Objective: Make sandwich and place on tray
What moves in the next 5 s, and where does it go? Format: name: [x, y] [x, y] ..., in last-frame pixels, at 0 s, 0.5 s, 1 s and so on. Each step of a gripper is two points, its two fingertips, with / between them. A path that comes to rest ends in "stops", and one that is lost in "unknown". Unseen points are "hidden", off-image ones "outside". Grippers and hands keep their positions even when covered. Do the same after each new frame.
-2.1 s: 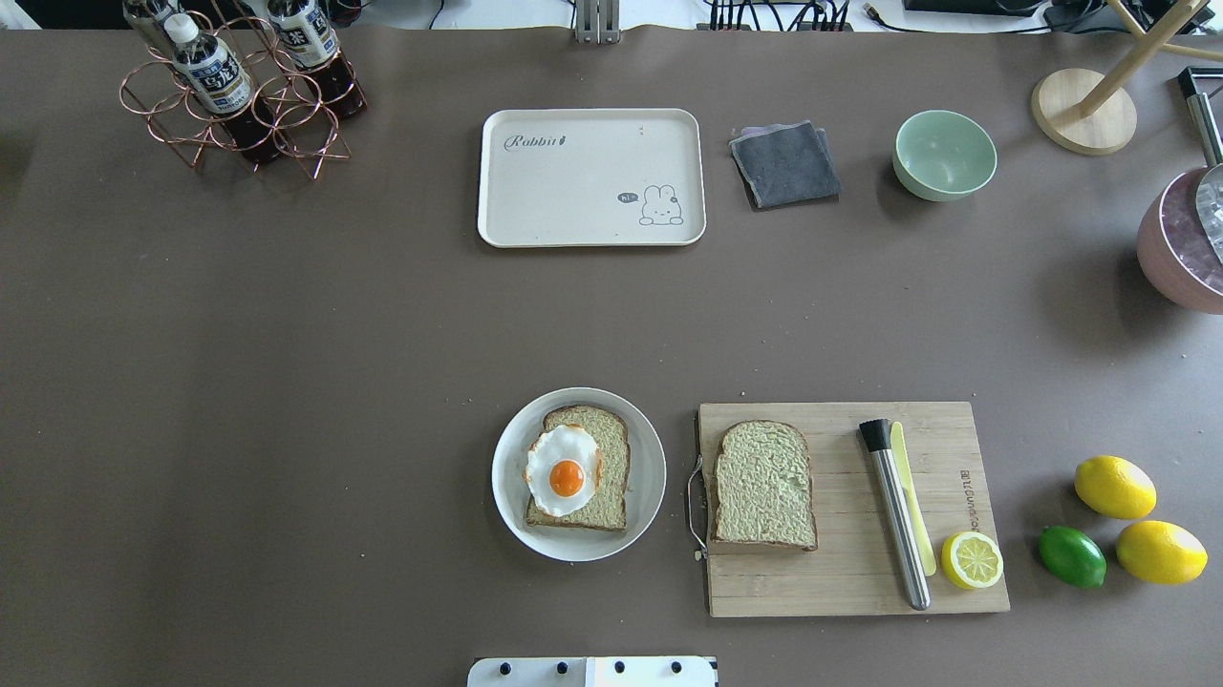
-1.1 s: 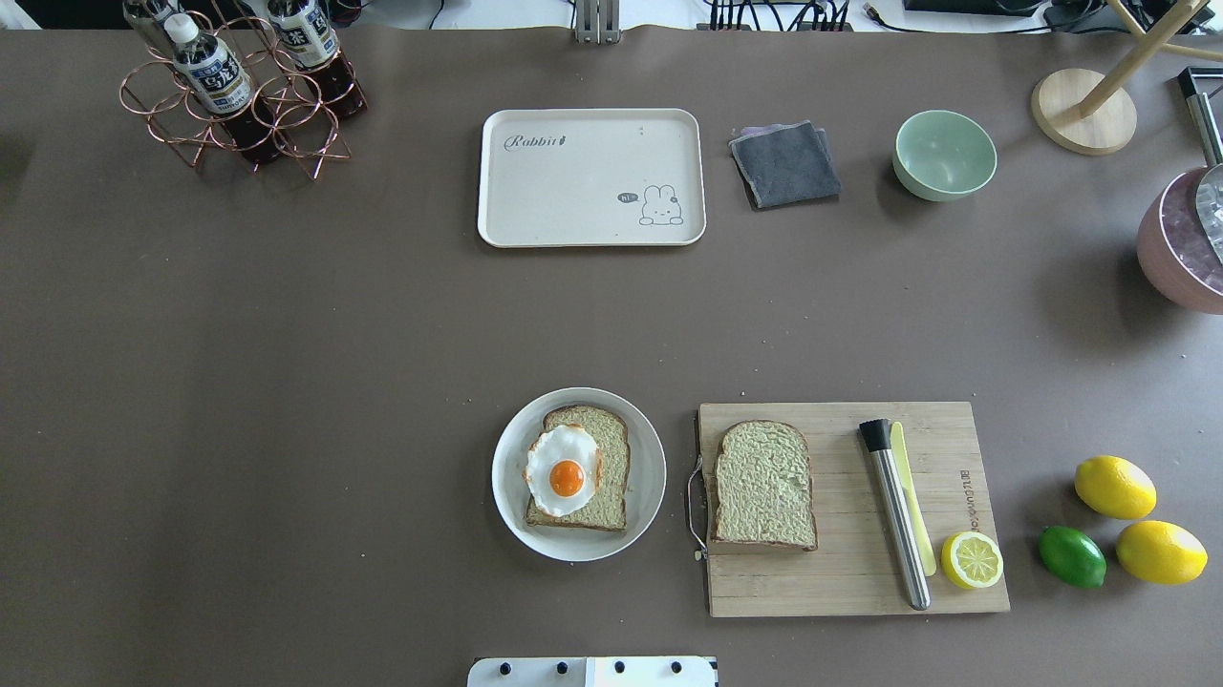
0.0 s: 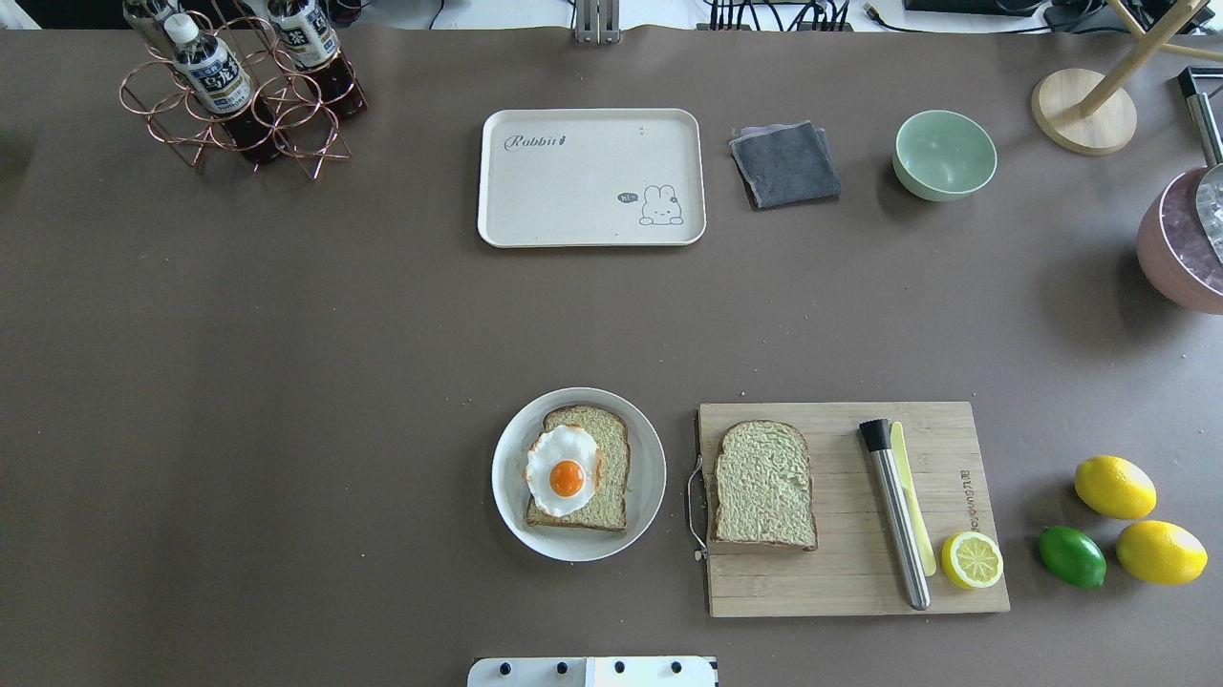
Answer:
robot's left gripper: outside outside outside outside outside outside outside outside outside [13, 209]/[76, 202] [150, 199]/[212, 177]
robot's right gripper: outside outside outside outside outside outside outside outside outside [1200, 164]/outside [1026, 185]/[1089, 191]

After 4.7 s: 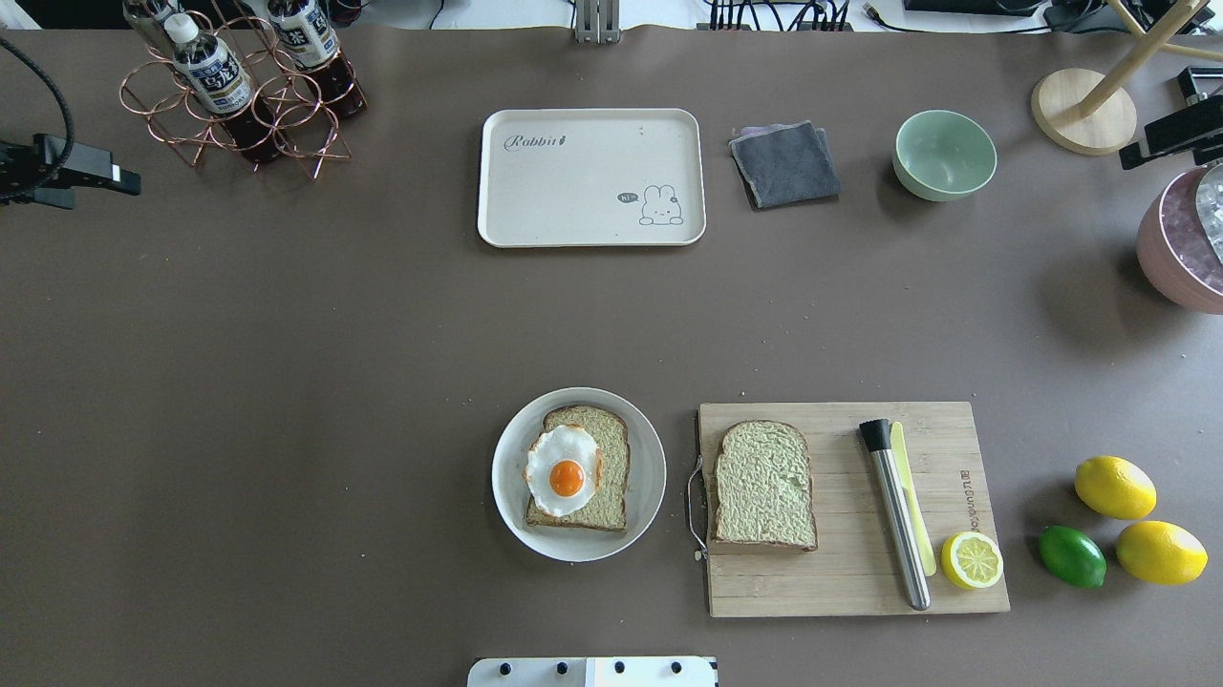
robot's left gripper: [81, 201]/[143, 187] [200, 223]/[264, 197] [333, 344]/[401, 323] [408, 405]/[478, 383] [433, 409]/[505, 382] [439, 406]/[511, 378] [441, 411]/[512, 384] stops
robot's right gripper: [1114, 166]/[1181, 163] [972, 211]/[1036, 219] [883, 283]/[947, 294] [847, 327]/[913, 339] [802, 386]/[868, 390] [772, 446]/[839, 442] [776, 459]/[842, 454] [776, 464]/[842, 459] [778, 465]/[844, 460] [772, 476]/[836, 470] [772, 486]/[823, 479]

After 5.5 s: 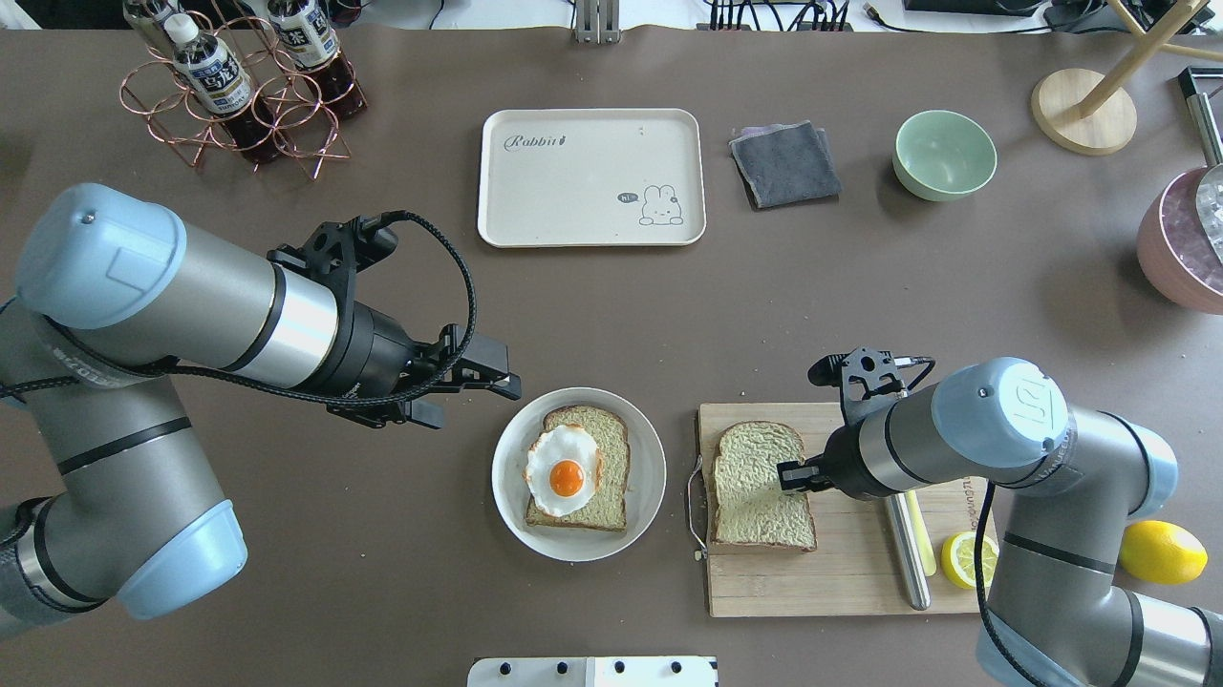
plain bread slice: [762, 487] [759, 471] [755, 455] [746, 433] [717, 408] [682, 393] [639, 407] [608, 442] [595, 446] [581, 449] [579, 454]
robot's right gripper: [785, 485]/[801, 483] [790, 478]/[796, 478] [795, 452]/[799, 451] [781, 422]/[785, 422] [747, 398]/[751, 398] [707, 386]/[711, 386] [674, 406]/[678, 406] [646, 439]/[651, 439] [623, 452]/[627, 451] [612, 448]/[616, 448] [591, 438]/[643, 439]

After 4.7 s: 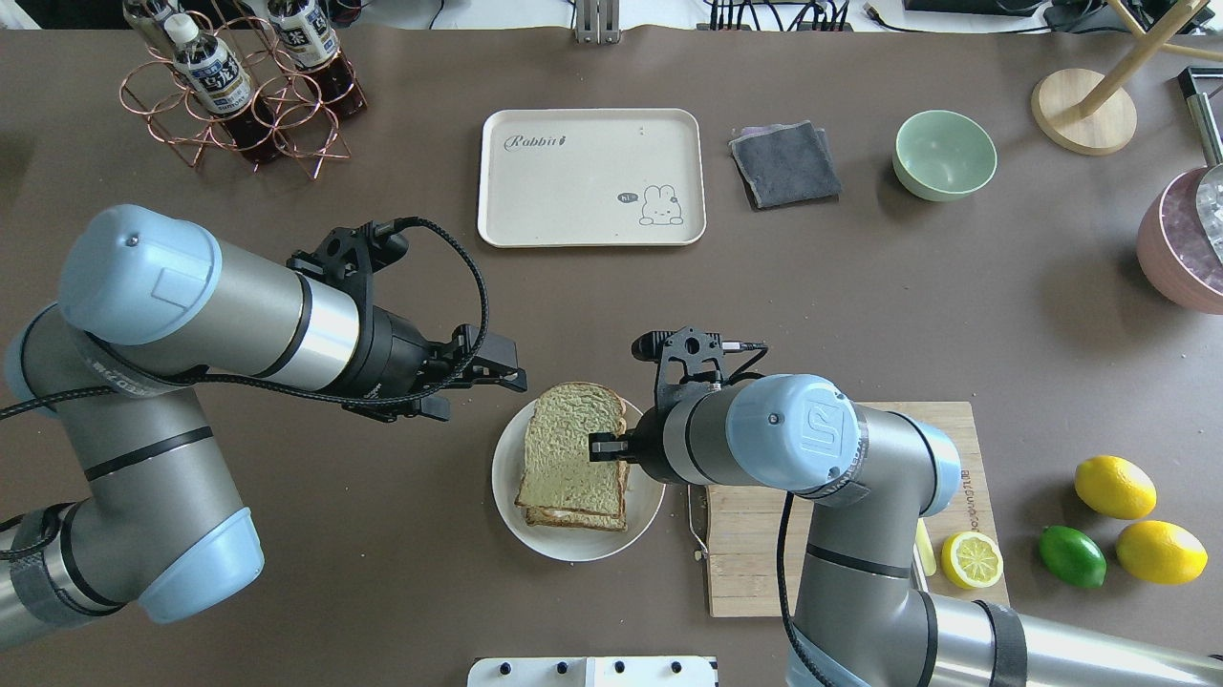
robot's left gripper: [451, 408]/[521, 382] [441, 398]/[511, 371] [430, 414]/[498, 390] [429, 430]/[494, 409] [445, 445]/[500, 430] [457, 452]/[501, 441] [467, 457]/[502, 448] [480, 475]/[512, 469] [489, 476]/[506, 473] stops
robot's right gripper: [607, 446]/[621, 446] [590, 423]/[657, 427] [641, 372]/[713, 383] [705, 345]/[776, 363] [757, 328]/[826, 351] [766, 326]/[835, 349] stops

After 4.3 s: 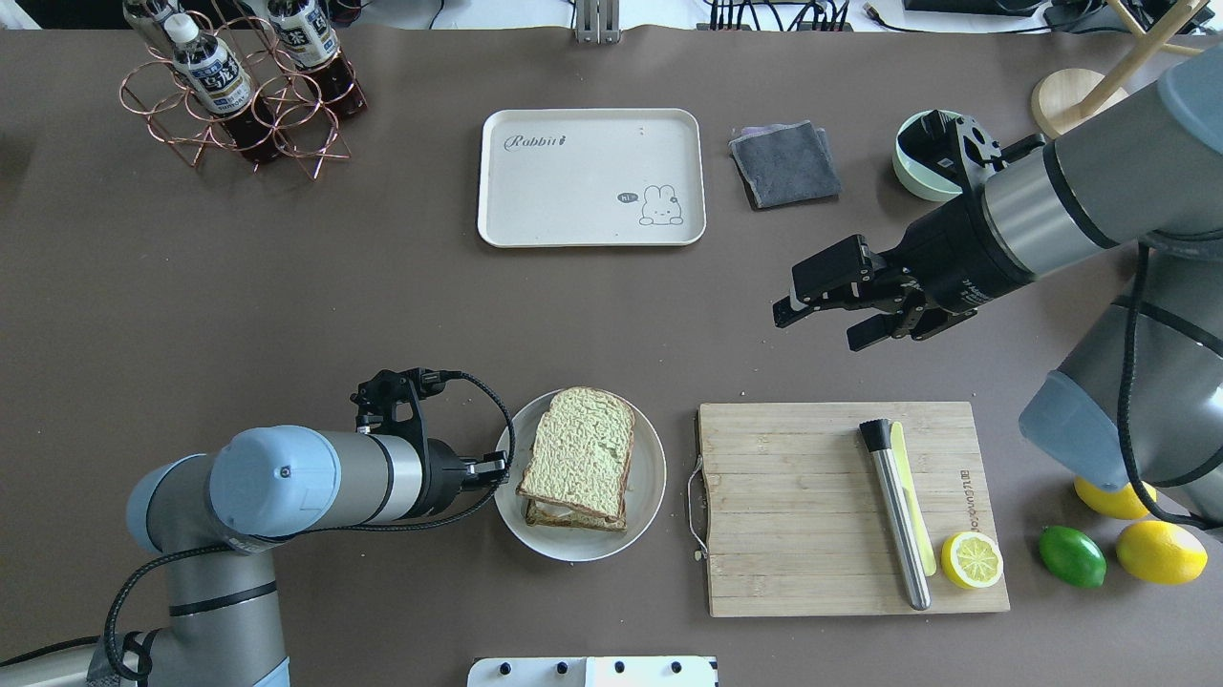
plain bread slice: [579, 454] [582, 452] [585, 449] [588, 447] [592, 392] [594, 328] [590, 270] [596, 200] [587, 153] [585, 139] [590, 141]
round white plate: [579, 473] [582, 472] [585, 471] [588, 469] [593, 417] [596, 353] [592, 296] [598, 225] [592, 174] [591, 160] [591, 162]
bread slice with fried egg: [579, 469] [583, 468] [587, 466] [590, 464] [595, 411] [598, 349] [596, 292] [602, 223] [594, 174] [593, 161] [595, 162]
robot's left gripper: [490, 477]/[505, 474] [487, 479]/[502, 475] [503, 477]/[505, 477] [506, 477]/[508, 477] [512, 448]/[513, 447] [512, 372]/[514, 371] [510, 329]/[511, 328] [530, 264]/[532, 263] [529, 214]/[530, 213] [527, 201]/[528, 200] [529, 199]/[534, 195]
robot's right gripper: [775, 321]/[843, 342] [774, 324]/[842, 345] [774, 322]/[842, 344] [776, 321]/[844, 342] [779, 315]/[846, 337] [790, 286]/[858, 309] [802, 239]/[869, 261] [812, 193]/[879, 219] [813, 165]/[880, 194] [817, 147]/[884, 178] [815, 135]/[882, 168]

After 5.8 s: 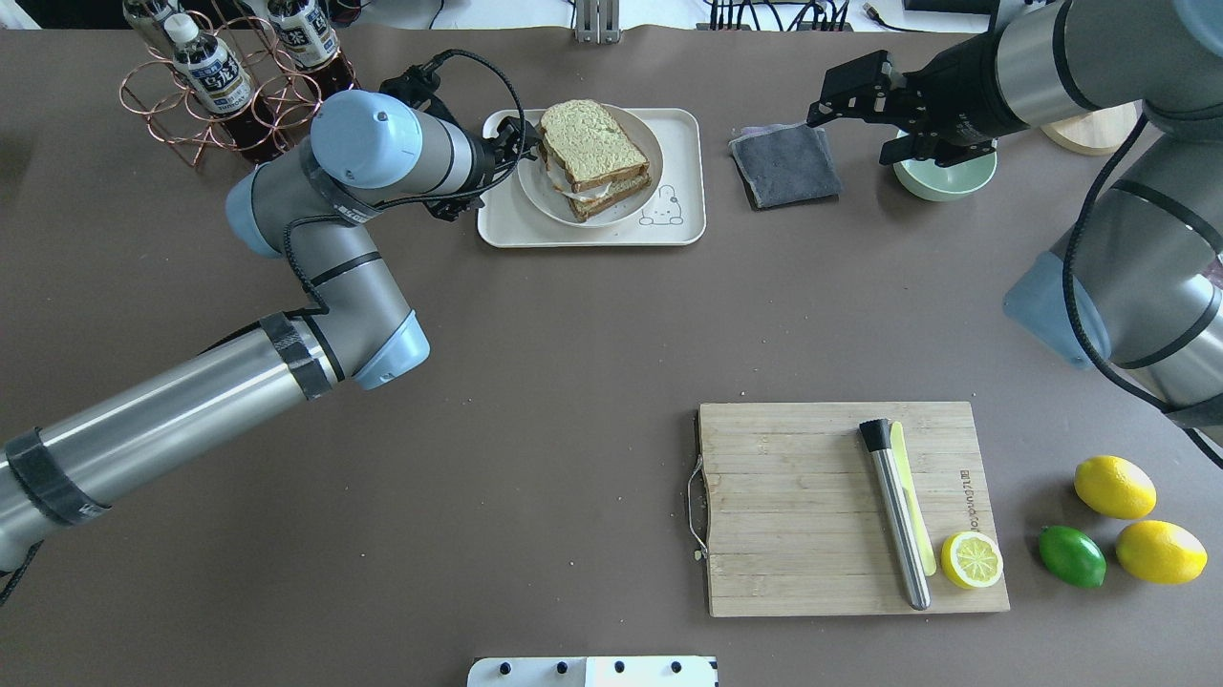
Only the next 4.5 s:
robot's left gripper: [479, 200]/[528, 157] [423, 203]/[476, 157] [294, 232]/[356, 191] [81, 222]/[163, 198] outside outside outside outside stops
robot's right gripper: [811, 121]/[878, 156] [859, 101]/[928, 133] [989, 115]/[1065, 134] [1213, 167]/outside outside outside outside outside stops

